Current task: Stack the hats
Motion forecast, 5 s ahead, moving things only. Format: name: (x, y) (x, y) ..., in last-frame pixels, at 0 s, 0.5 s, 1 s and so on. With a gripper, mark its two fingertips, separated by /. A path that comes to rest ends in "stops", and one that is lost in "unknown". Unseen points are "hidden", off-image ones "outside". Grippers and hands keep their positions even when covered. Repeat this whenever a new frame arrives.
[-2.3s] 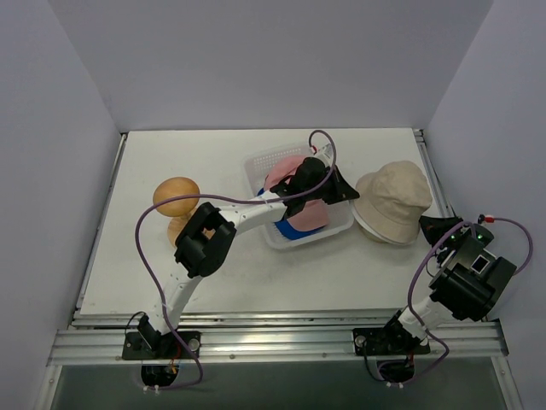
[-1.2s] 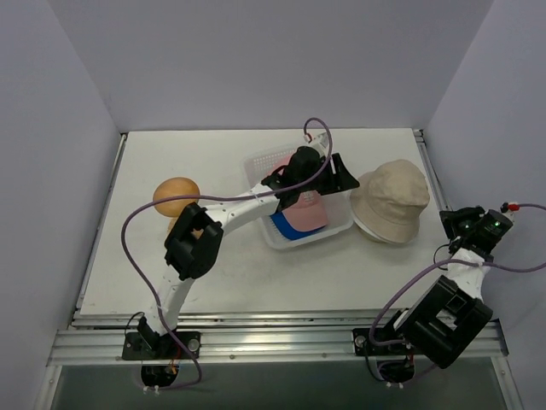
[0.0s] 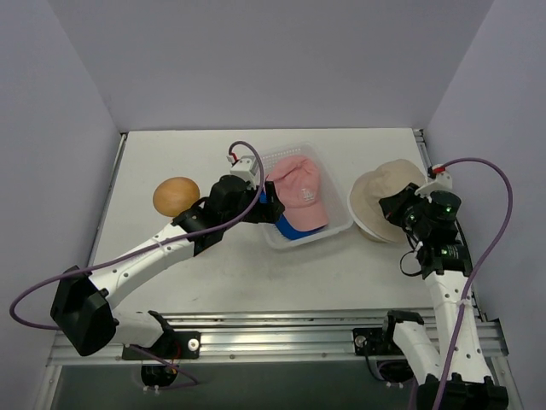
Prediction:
pink baseball cap: (296, 191) (296, 191) (296, 191) (296, 191) (296, 191) (296, 191) (296, 190) (288, 170) (245, 163) (206, 182) (190, 208)
beige bucket hat: (390, 200) (393, 195) (396, 191) stops
robot's left gripper: (258, 204)/(283, 206) (248, 202)/(274, 206) (246, 201)/(272, 204) (243, 199)/(269, 202) (238, 201)/(264, 203) (234, 199)/(260, 201) (233, 198)/(259, 200) (222, 190)/(249, 189) (163, 161)/(192, 151) (134, 176)/(163, 162) (142, 196)/(166, 179)
robot's right gripper: (381, 200)/(384, 201) (373, 211)/(375, 212) (374, 205)/(377, 206) (374, 206)/(376, 207) (354, 175)/(363, 177) (309, 173)/(322, 174) (305, 180)/(311, 180) (303, 162)/(306, 162) (255, 145)/(258, 145) (195, 166)/(198, 165) (194, 195)/(197, 194)

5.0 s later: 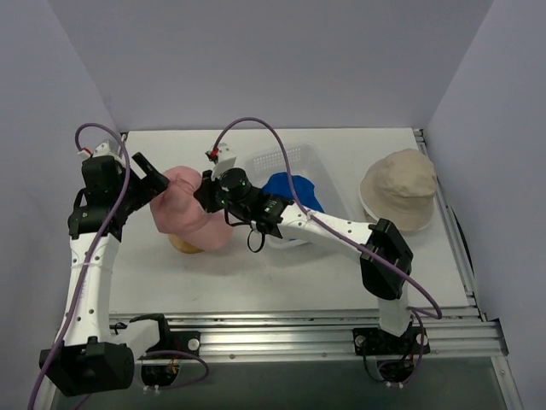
robot's left gripper: (143, 196)/(167, 180) (148, 193)/(170, 177) (150, 200)/(173, 184) (149, 201)/(172, 184) (145, 196)/(168, 179) (133, 186)/(158, 170) (140, 192)/(165, 177) (138, 196)/(163, 180) (127, 179)/(154, 163) (161, 175)/(189, 166) (166, 174)/(194, 165)
robot's right gripper: (195, 195)/(197, 194) (195, 198)/(204, 194) (191, 206)/(201, 202) (199, 207)/(211, 202) (243, 173)/(257, 170) (281, 179)/(297, 179) (282, 184)/(298, 184) (279, 181)/(296, 181) (286, 185)/(303, 184) (295, 186)/(298, 185) (299, 171)/(302, 171)

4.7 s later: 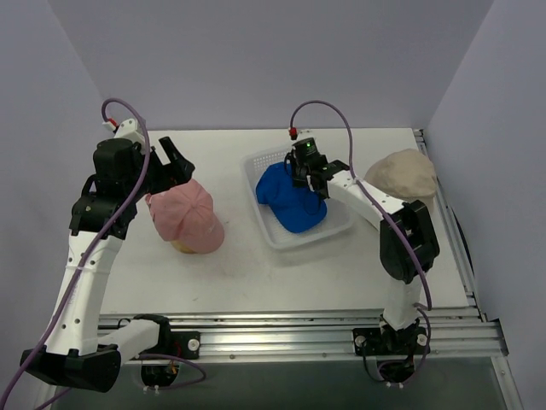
robot's left gripper: (165, 174)/(192, 166) (167, 173)/(194, 166) (169, 173)/(197, 166) (170, 174)/(197, 167) (171, 173)/(198, 166) (173, 172)/(199, 165) (175, 174)/(201, 166) stops
robot's right gripper: (295, 179)/(298, 179) (300, 168)/(310, 166) (281, 171)/(293, 168) (283, 170)/(293, 168) (283, 170)/(292, 168) (286, 171)/(289, 171) (286, 176)/(297, 174) (286, 191)/(293, 189) (291, 188)/(293, 187) (293, 173)/(303, 171) (295, 193)/(299, 192)

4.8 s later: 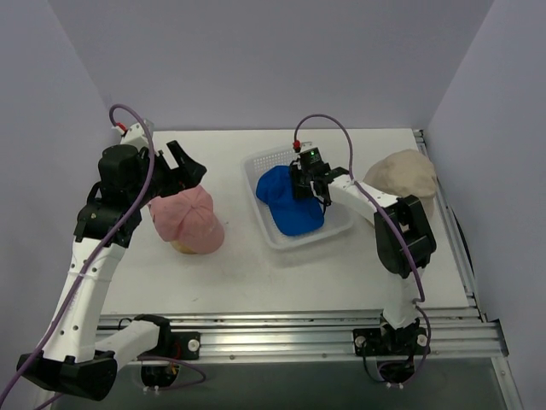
blue baseball cap: (291, 199) (289, 195) (295, 180) (299, 167) (295, 163) (286, 164) (275, 173) (275, 178) (276, 179) (276, 181) (275, 184)
robot's left gripper: (178, 175)/(204, 168) (181, 177)/(207, 169) (185, 139)/(212, 134) (201, 171)/(220, 164) (211, 162)/(223, 153) (225, 159)/(238, 151) (229, 158)/(233, 156) (226, 164)/(237, 158) (234, 164)/(240, 160) (230, 170)/(241, 164) (241, 169)/(241, 169)
robot's right gripper: (294, 194)/(305, 192) (295, 185)/(297, 185) (301, 148)/(303, 146) (306, 144)/(308, 142) (305, 142)/(308, 140) (281, 149)/(283, 148) (277, 153)/(279, 151) (277, 154)/(279, 153) (275, 159)/(278, 158) (275, 160)/(277, 159) (273, 163)/(275, 161)

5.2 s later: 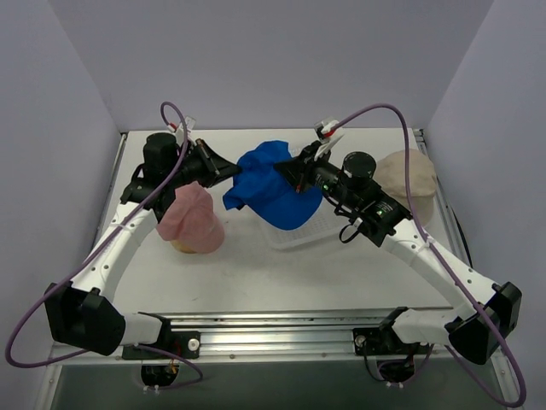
blue baseball cap: (275, 184) (230, 173) (217, 193) (192, 196) (190, 195) (183, 198) (188, 208) (188, 211) stops
robot's left gripper: (241, 168)/(241, 168) (208, 140)/(208, 140) (181, 160)/(181, 160) (158, 161)/(158, 161) (156, 167)/(156, 167) (154, 166)/(154, 166) (166, 184)/(166, 184) (168, 183)/(178, 182) (132, 175)/(152, 168) (136, 177)/(154, 169) (142, 179)/(158, 174)
robot's right gripper: (274, 165)/(276, 163) (256, 177)/(258, 176) (223, 191)/(226, 189) (201, 196)/(203, 194) (201, 192)/(204, 190) (199, 192)/(201, 191) (206, 208)/(208, 207) (209, 214)/(211, 213) (213, 217)/(215, 215) (215, 220)/(223, 215) (221, 228)/(228, 223)

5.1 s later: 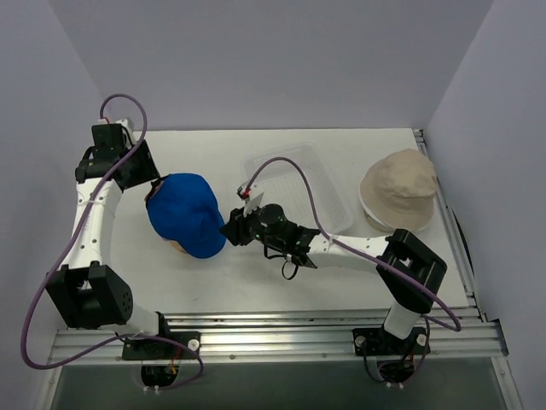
robot's left gripper: (143, 179)/(158, 174) (139, 182)/(153, 178) (138, 187)/(151, 183) (120, 170)/(139, 163) (138, 184)/(155, 178) (142, 194)/(157, 188) (135, 195)/(150, 190) (114, 188)/(130, 177) (147, 215)/(156, 207) (157, 237)/(159, 233) (160, 242)/(164, 234)
robot's right gripper: (220, 229)/(227, 224) (220, 240)/(227, 236) (217, 242)/(223, 239) (216, 242)/(222, 238) (216, 242)/(222, 238) (216, 242)/(221, 239) (216, 243)/(222, 240) (217, 245)/(223, 242) (218, 240)/(223, 236) stops

